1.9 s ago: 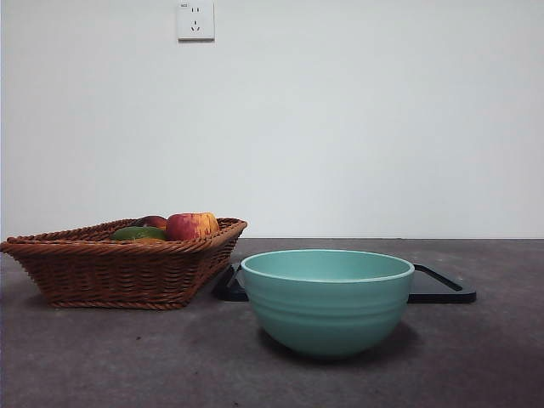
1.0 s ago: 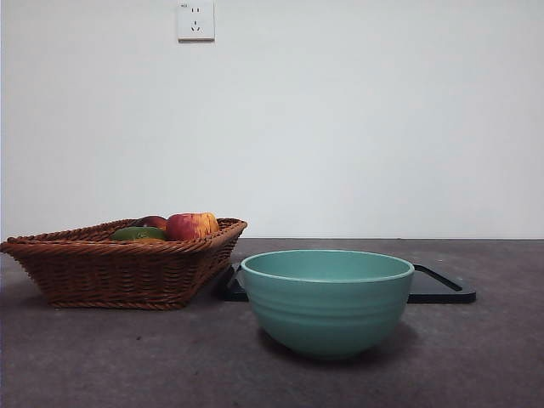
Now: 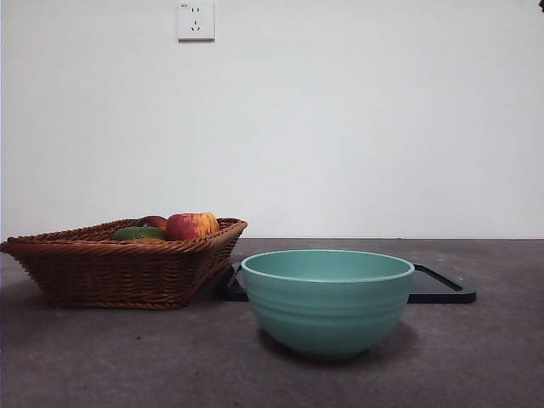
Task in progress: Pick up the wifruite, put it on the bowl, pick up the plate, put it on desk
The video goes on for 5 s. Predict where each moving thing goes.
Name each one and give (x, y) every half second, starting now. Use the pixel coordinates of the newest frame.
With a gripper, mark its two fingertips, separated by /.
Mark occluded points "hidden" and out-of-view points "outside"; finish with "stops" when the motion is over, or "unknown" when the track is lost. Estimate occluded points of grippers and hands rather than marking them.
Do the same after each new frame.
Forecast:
orange fruit: (148, 260) (148, 260) (148, 260) (148, 260) (148, 260) (148, 258) (160, 178) (283, 125) (308, 236) (324, 300) (328, 301)
left gripper: outside outside outside (72, 122)/(136, 94) (100, 209)/(165, 197) (125, 263)/(173, 260) (138, 174)/(191, 176) (255, 127)/(323, 117) (286, 236)/(349, 229) (304, 274)/(367, 265) (301, 172)/(366, 148)

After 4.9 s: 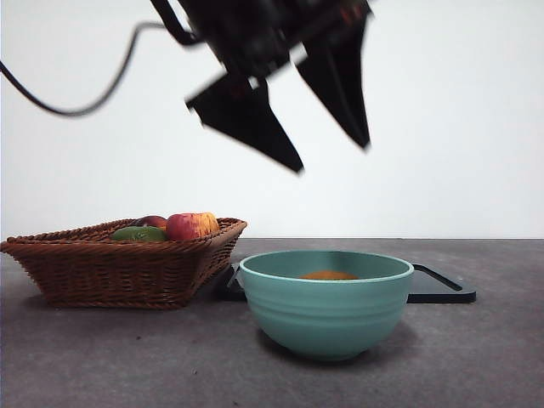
orange fruit: (328, 301) (328, 301) (328, 301) (328, 301) (328, 301) (328, 301) (319, 279) (332, 223) (333, 235) hidden hidden
teal bowl: (326, 303) (326, 303) (326, 303) (326, 303) (326, 303) (327, 303) (318, 284) (329, 228) (332, 237) (328, 256) (328, 258)
left gripper: (301, 172)/(366, 148) outside (34, 71)/(64, 0) (39, 68)/(69, 0) (44, 65)/(74, 0) (45, 65)/(75, 0) (45, 65)/(75, 0) (45, 65)/(75, 0) (40, 67)/(70, 0) (36, 69)/(67, 0) (36, 70)/(66, 0)
right gripper: outside outside outside (489, 33)/(542, 105) (413, 151)/(476, 187) (374, 269)/(413, 277) (365, 279)/(383, 282) (369, 223)/(381, 225) (367, 230)/(378, 231) (361, 198)/(383, 202) (413, 74)/(444, 84)

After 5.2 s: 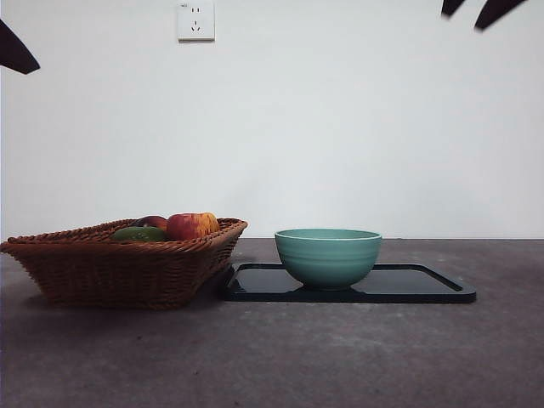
orange fruit: hidden hidden hidden hidden hidden hidden hidden hidden hidden (288, 92) (191, 56)
left gripper: (36, 70)/(66, 0) (56, 59)/(88, 0) (64, 53)/(97, 0) (131, 61)/(173, 3) (240, 110)/(285, 71) (297, 193)/(338, 183) (312, 238)/(350, 239) (317, 250)/(349, 250) (312, 223)/(341, 222) (301, 131)/(336, 127) outside
right gripper: (445, 16)/(479, 29) (494, 15)/(521, 48) (509, 11)/(534, 43) (516, 10)/(539, 42) (521, 13)/(542, 44) (533, 19)/(542, 52) (541, 24)/(542, 56) outside outside outside outside

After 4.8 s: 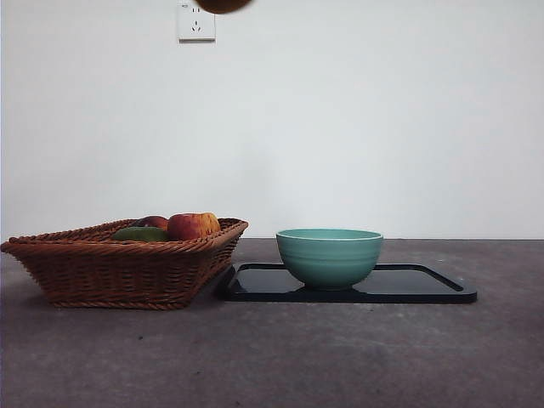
orange fruit: (223, 0) (153, 125) (124, 226) (126, 260) stops
teal bowl: (328, 258) (328, 258) (328, 258) (328, 258) (328, 258) (328, 258) (328, 258) (328, 258) (328, 258) (329, 249) (336, 216)
left gripper: outside (102, 164)/(150, 163) (105, 220)/(148, 220) (103, 243)/(156, 237) (112, 158)/(169, 127) (88, 86)/(133, 24) (75, 70)/(115, 0) stops
right gripper: outside outside outside outside outside outside outside (427, 34)/(485, 71) (371, 147)/(422, 164) (367, 196)/(397, 204) (375, 208)/(386, 210)

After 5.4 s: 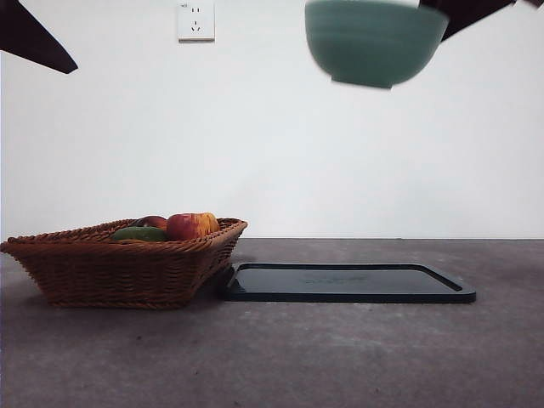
teal bowl: (374, 41) (380, 155) (348, 276) (339, 303) stops
left gripper: (74, 71)/(114, 0) (73, 71)/(113, 0) (73, 71)/(113, 0) (71, 72)/(106, 0) (69, 73)/(102, 0) (69, 73)/(102, 0) (69, 73)/(102, 0) (79, 51)/(94, 24) (83, 43)/(91, 33) stops
right gripper: (419, 37)/(436, 43) (426, 140)/(448, 146) (392, 255)/(412, 261) (366, 277)/(409, 281) (390, 155)/(439, 172) (480, 37)/(519, 88) (503, 15)/(539, 75) (514, 36)/(530, 60) (518, 44)/(527, 54) stops

